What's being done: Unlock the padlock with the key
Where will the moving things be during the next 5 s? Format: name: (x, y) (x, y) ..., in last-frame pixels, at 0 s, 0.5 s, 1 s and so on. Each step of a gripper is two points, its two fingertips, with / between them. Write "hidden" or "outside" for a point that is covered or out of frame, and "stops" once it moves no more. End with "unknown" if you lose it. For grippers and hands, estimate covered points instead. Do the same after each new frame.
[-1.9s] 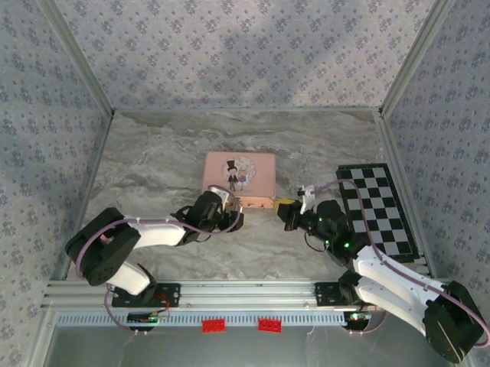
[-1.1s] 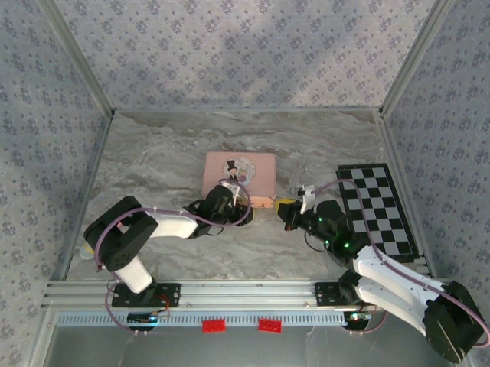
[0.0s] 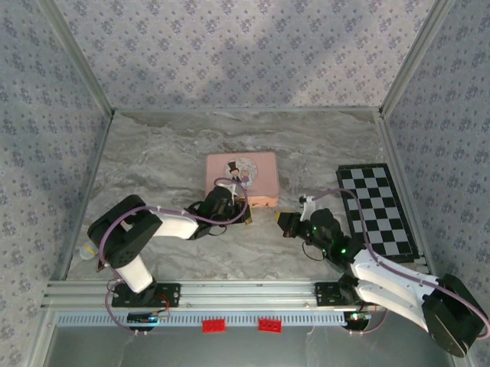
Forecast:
pink tin case: (242, 180) (243, 179) (241, 176) (239, 172) (238, 170) (237, 169) (237, 168) stops
brass padlock: (247, 217) (250, 216) (250, 213) (250, 208) (251, 206) (251, 205) (251, 204) stops
small key: (275, 211) (269, 224) (262, 225) (257, 222) (258, 220) (258, 217) (258, 214) (258, 212) stops
robot's left gripper: (249, 210)/(250, 210) (250, 209)/(251, 209) (251, 205)/(251, 205) (250, 200)/(251, 200) (251, 198)/(251, 198) (251, 197)/(251, 197) (251, 196)/(252, 196) stops
robot's right gripper: (277, 214)/(277, 214) (272, 227)/(272, 227) (263, 230)/(263, 230) (259, 228)/(260, 228) (261, 222)/(261, 222) (261, 223)/(261, 223) (260, 218)/(260, 218) (260, 214)/(260, 214) stops

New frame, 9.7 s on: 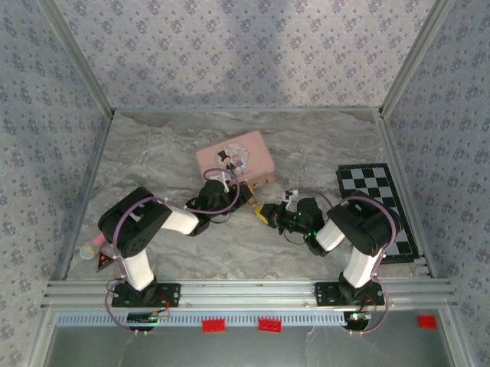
pink tin case: (236, 164) (238, 164) (240, 164) (240, 164) (240, 163) (241, 165) (242, 166) (243, 170) (242, 175) stops
brass padlock: (251, 200) (253, 200) (254, 200) (254, 200) (253, 200) (253, 202) (253, 204) (250, 207) (246, 212) stops
small key: (255, 206) (256, 205) (257, 204) (257, 204) (257, 205) (257, 207) (257, 210) (254, 214) (249, 219) stops
robot's left gripper: (251, 193)/(253, 191) (253, 192)/(254, 191) (254, 193)/(255, 192) (254, 193)/(255, 192) (254, 192)/(255, 191) (254, 192)/(254, 191) (253, 196)/(254, 195) (251, 199)/(252, 198) (246, 204)/(247, 204) stops
robot's right gripper: (256, 210)/(256, 210) (260, 208)/(260, 208) (258, 206)/(258, 206) (258, 206)/(258, 206) (257, 205)/(257, 205) (258, 203)/(259, 207) (264, 200)/(268, 204) (260, 221)/(269, 214) (250, 233)/(257, 223) (250, 228)/(256, 220) (246, 225)/(251, 219)

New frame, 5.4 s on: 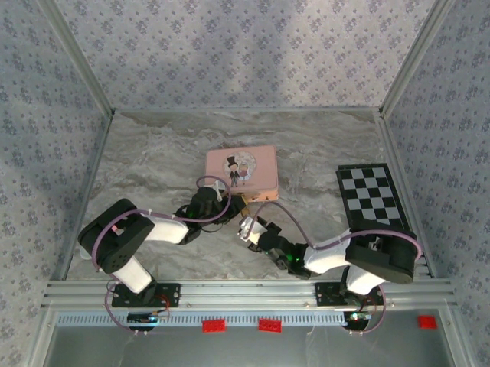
small key: (248, 219) (248, 218) (248, 217) (248, 215) (249, 215) (250, 214) (252, 213) stops
robot's right gripper: (247, 223)/(251, 218) (247, 220)/(250, 217) (247, 219)/(249, 217) (248, 216)/(248, 216) (249, 216)/(249, 216) (251, 216)/(251, 216) (251, 216)/(251, 216) (255, 214)/(255, 214) stops

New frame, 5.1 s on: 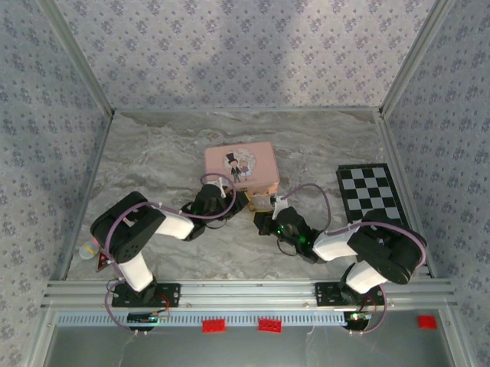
pink tin case: (242, 171) (241, 170) (241, 170) (241, 170) (241, 170) (241, 170) (241, 171) (242, 169) (251, 167) (251, 164) (250, 162)
brass padlock: (251, 206) (252, 206) (252, 204) (250, 203) (248, 202) (244, 201) (243, 199) (246, 198) (258, 192) (266, 187) (270, 182)
small key: (255, 211) (256, 212) (256, 211) (253, 208) (250, 207) (247, 207) (245, 206) (247, 204) (260, 199) (268, 193) (272, 188)
robot's left gripper: (249, 199)/(250, 198) (249, 198)/(249, 198) (249, 198)/(249, 198) (249, 198)/(249, 198) (249, 198)/(249, 198) (242, 207)/(246, 202) (194, 182)/(208, 176) (204, 184)/(218, 180) (221, 185)/(232, 182) (239, 197)/(249, 195) (240, 213)/(251, 211)
robot's right gripper: (255, 213)/(256, 213) (258, 212)/(263, 212) (263, 211)/(270, 211) (251, 211)/(257, 210) (252, 208)/(254, 208) (252, 209)/(253, 209) (251, 208)/(251, 208) (252, 208)/(253, 208) (263, 203)/(264, 203) (272, 199)/(273, 199) (276, 190)/(277, 191)

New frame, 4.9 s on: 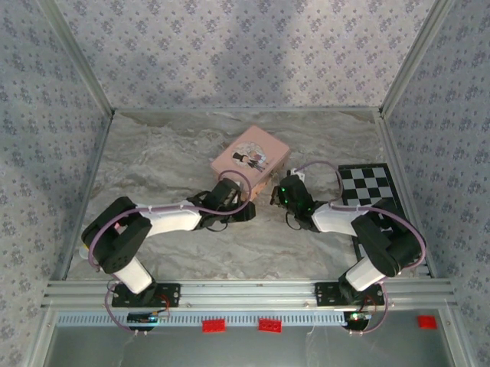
brass padlock: (270, 182) (270, 181) (270, 179) (270, 178) (270, 177) (270, 175) (269, 172) (268, 170) stops
small key: (273, 188) (272, 187) (272, 185) (272, 183) (272, 182) (272, 180) (271, 177) (270, 175) (270, 174) stops
robot's left gripper: (243, 213)/(253, 211) (225, 192)/(240, 188) (227, 186)/(242, 181) (228, 183)/(243, 178) (229, 183)/(243, 178) stops
robot's right gripper: (277, 190)/(278, 191) (272, 192)/(273, 192) (273, 188)/(274, 188) (273, 188)/(274, 189) (274, 186)/(275, 186) (274, 186)/(275, 187) (274, 180)/(275, 181) (274, 178)/(274, 179) (273, 177)/(274, 177) (272, 176)/(272, 176) (273, 169)/(273, 169)

